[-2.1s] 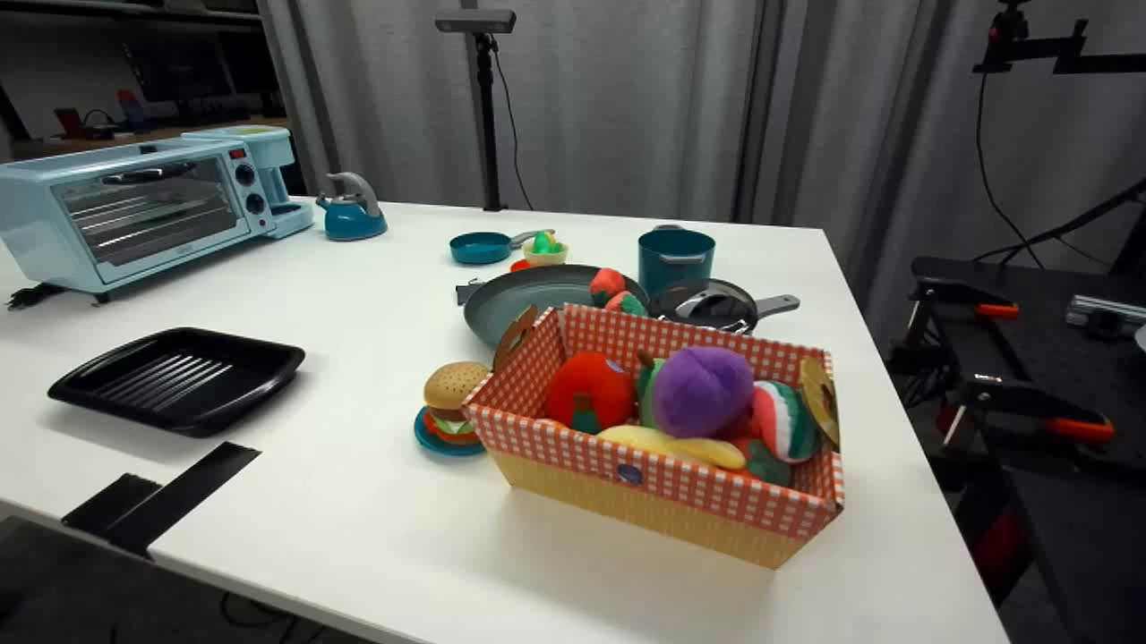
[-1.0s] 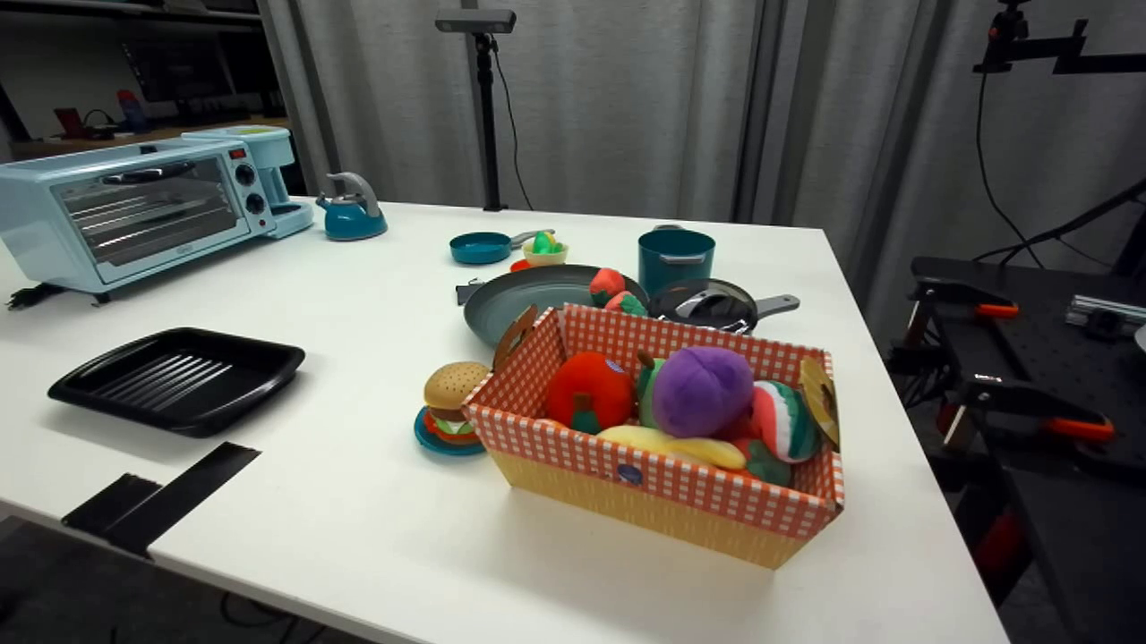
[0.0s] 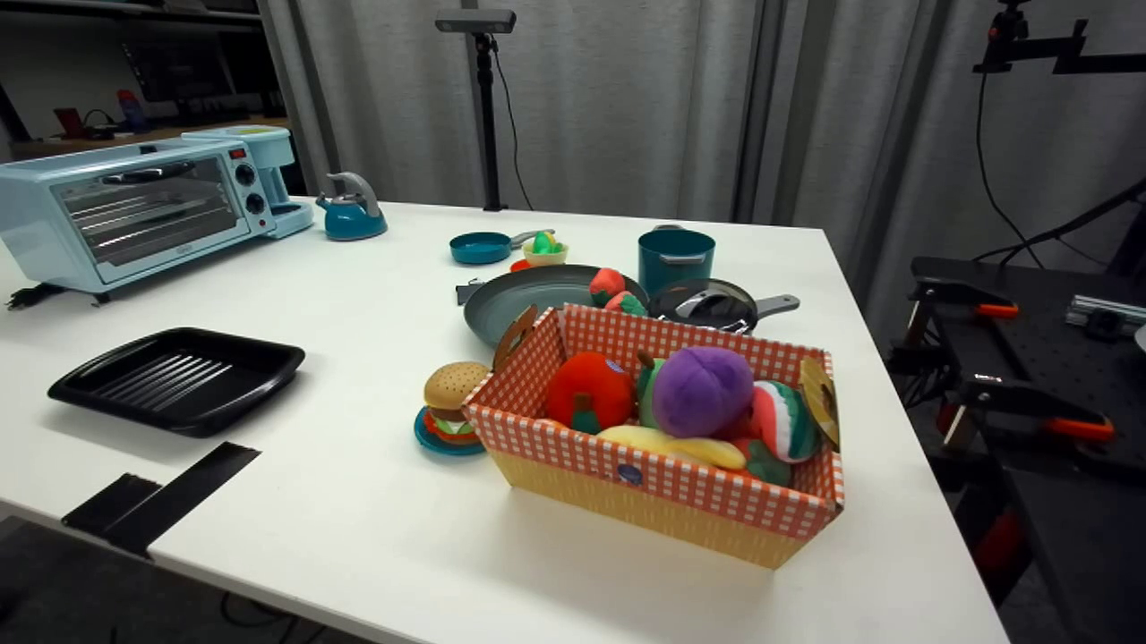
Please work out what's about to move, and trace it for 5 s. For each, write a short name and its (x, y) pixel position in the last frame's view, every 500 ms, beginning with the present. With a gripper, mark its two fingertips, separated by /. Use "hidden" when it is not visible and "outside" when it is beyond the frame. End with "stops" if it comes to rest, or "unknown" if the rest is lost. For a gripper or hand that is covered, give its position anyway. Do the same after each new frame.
gripper: outside outside outside (668, 66)/(656, 76) (653, 134)/(627, 155) (645, 195)/(615, 222) (636, 221)/(610, 251) (622, 238)/(601, 271) (621, 254)/(602, 290) (627, 263)/(611, 299) (625, 265)/(611, 302)

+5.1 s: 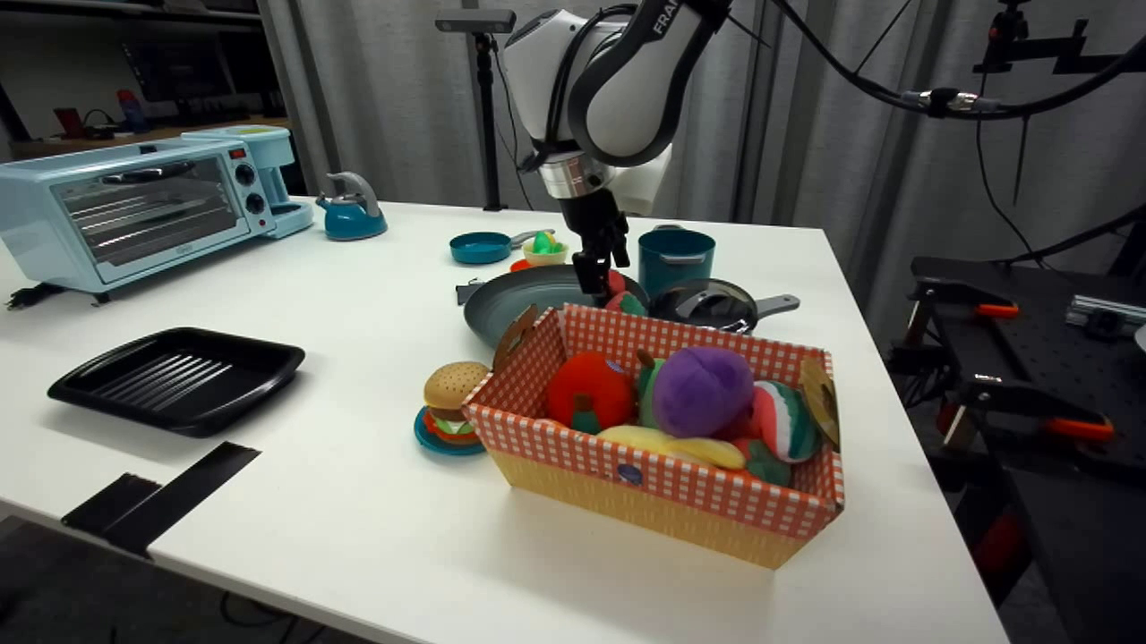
red plush strawberry: (609, 288) (608, 290) (610, 291) (606, 261) (599, 228) (605, 263) (610, 328) (596, 420) (587, 426) stops
gripper: (623, 265)/(609, 303) (609, 277)/(599, 308) (612, 287)/(608, 297) (615, 273)/(613, 281) (597, 225)/(595, 234) (598, 269)/(597, 279) (607, 282)/(607, 322) (596, 261)/(591, 321) (590, 230)/(574, 278) (611, 204)/(590, 243) (634, 212)/(612, 250)

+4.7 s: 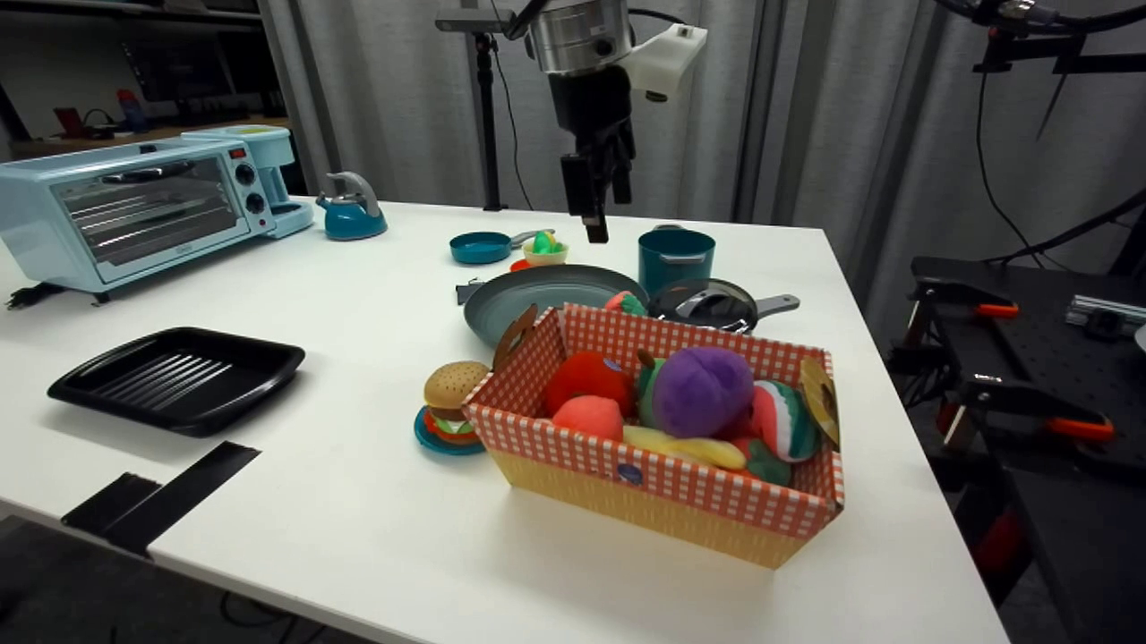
red plush strawberry: (625, 310) (625, 310) (625, 310) (625, 309) (626, 307) (625, 300) (621, 294) (602, 282) (587, 280) (604, 313) (620, 346)
gripper: (622, 202)/(600, 239) (642, 224)/(622, 263) (638, 246)/(619, 285) (633, 265)/(614, 304) (634, 275)/(615, 314) (634, 282)/(619, 312) (629, 292)/(624, 302) (605, 282)/(602, 288) (583, 267)/(580, 275) (615, 320)/(614, 330) (650, 320)/(653, 367)

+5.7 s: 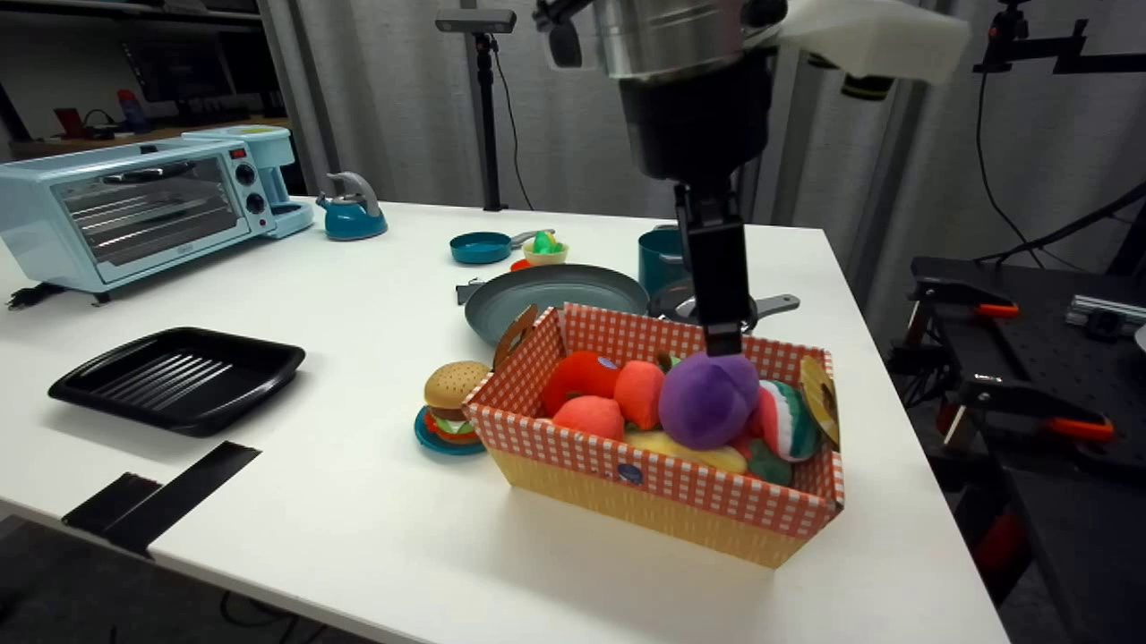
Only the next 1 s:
gripper: (708, 274)/(721, 348) (747, 153)/(753, 199) (850, 67)/(865, 89)

